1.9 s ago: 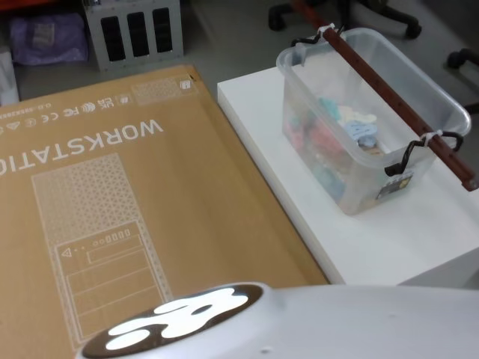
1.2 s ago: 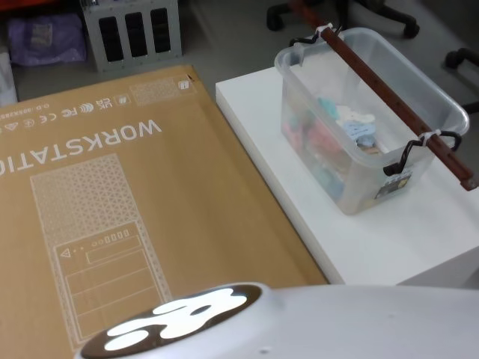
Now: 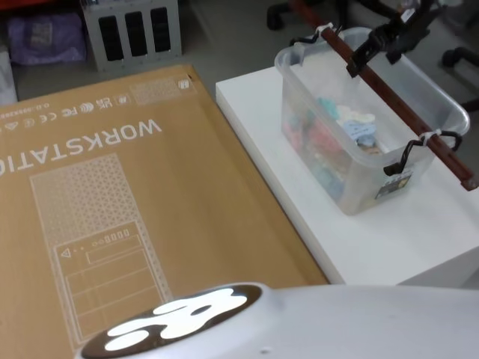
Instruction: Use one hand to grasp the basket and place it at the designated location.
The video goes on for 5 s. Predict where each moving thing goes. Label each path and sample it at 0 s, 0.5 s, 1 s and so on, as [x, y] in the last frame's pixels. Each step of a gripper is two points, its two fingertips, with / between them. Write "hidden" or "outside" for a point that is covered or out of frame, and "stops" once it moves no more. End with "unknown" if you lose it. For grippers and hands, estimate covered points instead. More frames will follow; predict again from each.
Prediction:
clear plastic basket with wooden handle: [365, 121] [365, 121] [365, 121] [365, 121] [365, 120] [375, 99] [384, 77] [389, 46] [374, 26] [306, 24] [228, 35]
black robot gripper: [352, 73]/[392, 60] [348, 103]/[390, 88] [351, 107]/[392, 92] [357, 105]/[383, 96] [364, 101]/[375, 97] [373, 75]/[384, 71] [381, 49]/[394, 46] outside outside outside outside

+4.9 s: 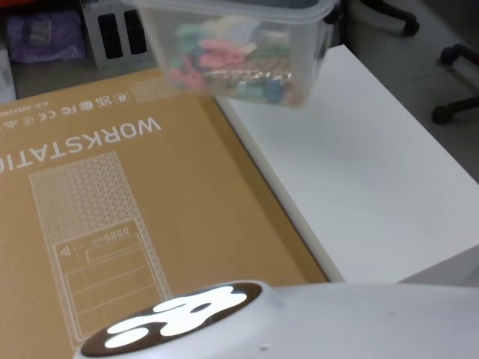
clear plastic basket with wooden handle: [237, 31] [195, 49] [172, 83] [152, 116] [147, 146] [151, 174] [158, 191] [165, 200] stops
black robot gripper: outside [193, 8]/[193, 2] [168, 43]/[166, 36] [147, 88]/[146, 79] [142, 122]/[141, 113] [148, 150]/[146, 141] [153, 171]/[151, 161] [157, 187]/[156, 177] [161, 195]/[159, 184] [165, 199]/[160, 185] [168, 203]/[160, 186]

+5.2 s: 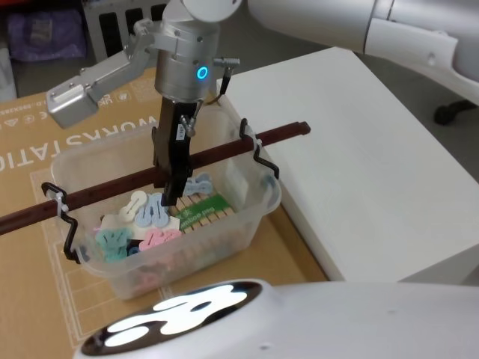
clear plastic basket with wooden handle: [167, 201] [164, 196] [162, 194] stops
black robot gripper: [169, 204]/[161, 186] [172, 212]/[158, 179] [172, 207]/[154, 167] [168, 193]/[151, 152] [168, 177]/[152, 135] [164, 133]/[150, 94] [160, 88]/[147, 51] [155, 54]/[145, 19] [154, 53]/[143, 16] [157, 74]/[144, 35] [162, 106]/[146, 68]

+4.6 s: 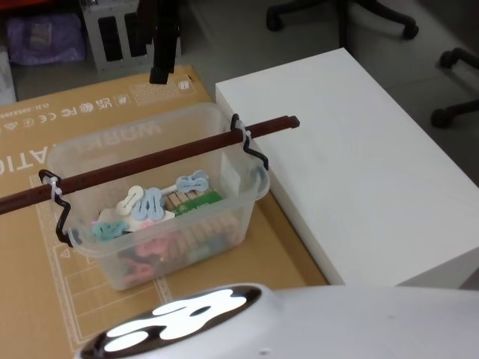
clear plastic basket with wooden handle: [159, 194] [159, 194] [159, 194] [159, 194] [159, 194] [161, 195] [164, 197] [165, 198] [167, 202] [171, 210] [172, 210]
black robot gripper: [158, 82]/[144, 43] [163, 114]/[146, 77] [168, 147]/[148, 111] [176, 172]/[157, 137] [181, 181]/[162, 146] [184, 192]/[165, 158] [185, 202]/[167, 169] [185, 206]/[168, 174] [183, 202]/[170, 177] [179, 195]/[175, 183] [179, 192]/[175, 182]

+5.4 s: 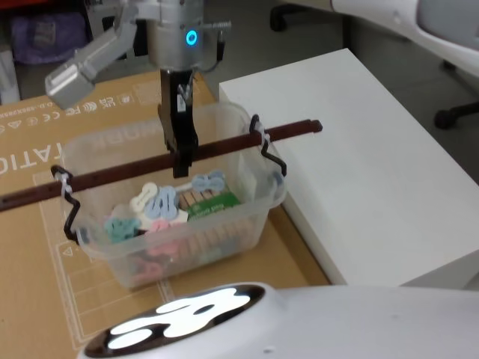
clear plastic basket with wooden handle: [174, 193] [165, 152] [162, 107] [174, 67] [205, 47] [249, 43] [290, 48] [321, 55] [338, 69] [356, 86] [365, 102]
black robot gripper: [180, 176]/[177, 166] [171, 134]/[169, 125] [169, 86]/[168, 78] [181, 46]/[181, 38] [212, 23]/[213, 16] [255, 18]/[258, 12] [293, 18]/[299, 12] [321, 21]/[329, 16] [336, 36]/[345, 31] [352, 57]/[363, 53] [362, 74]/[373, 70]

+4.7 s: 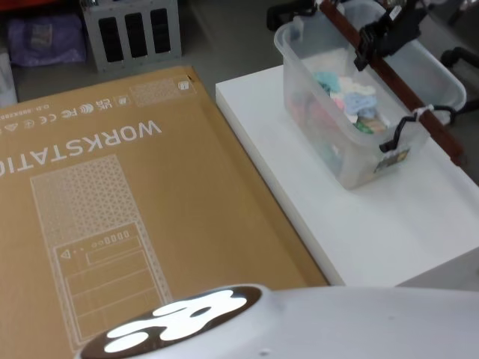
clear plastic basket with wooden handle: [364, 94] [367, 109] [367, 111] [367, 113] [367, 113] [365, 113] [361, 113] [360, 113] [358, 114] stops
black robot gripper: [359, 67]/[370, 63] [364, 80]/[375, 76] [360, 92]/[377, 87] [356, 103]/[379, 99] [350, 104]/[385, 97] [345, 105]/[385, 96] [339, 102]/[379, 89] [342, 83]/[385, 69] [351, 57]/[398, 41] [350, 37]/[397, 19] outside

